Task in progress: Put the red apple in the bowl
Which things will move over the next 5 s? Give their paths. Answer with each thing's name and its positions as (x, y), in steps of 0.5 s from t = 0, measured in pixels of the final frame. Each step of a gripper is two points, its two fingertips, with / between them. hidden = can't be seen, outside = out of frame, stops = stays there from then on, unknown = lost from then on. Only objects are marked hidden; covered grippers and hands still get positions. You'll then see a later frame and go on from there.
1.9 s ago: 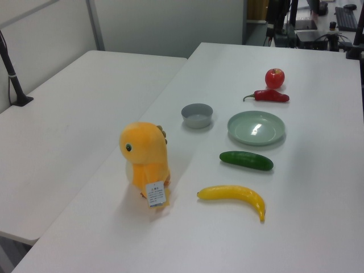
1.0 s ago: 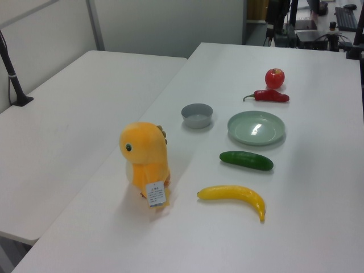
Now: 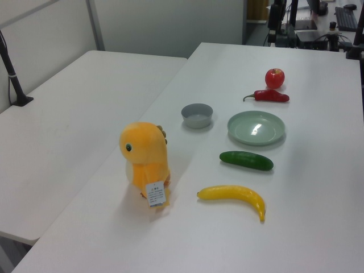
red apple: (275, 78) (275, 78) (275, 78) (275, 78) (275, 78) (275, 78) (275, 78) (275, 78) (275, 78) (275, 76) (274, 60)
gripper: (276, 34)/(271, 42) (275, 36)/(272, 44) (278, 27)/(274, 35) (279, 21)/(273, 30) (278, 38)/(272, 46) (276, 52)/(271, 61) (277, 61)/(273, 71) (278, 69)/(274, 79) (279, 74)/(276, 84) (278, 73)/(276, 82) (277, 57)/(275, 66)

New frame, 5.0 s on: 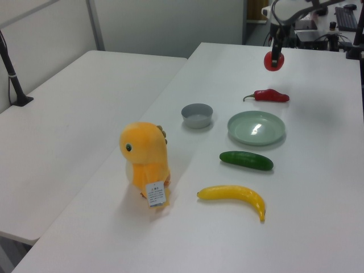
red apple: (274, 61) (267, 51) (254, 51) (218, 76) (205, 92) (200, 100) (200, 106) (200, 108) (201, 112) stops
gripper: (277, 57)/(275, 66) (272, 42)/(271, 50) (257, 49)/(256, 56) (219, 74)/(213, 83) (209, 89)/(203, 98) (204, 96)/(198, 106) (204, 102)/(198, 112) (204, 103)/(199, 114) (205, 101)/(198, 113) (202, 86)/(195, 98) (219, 60)/(211, 69)

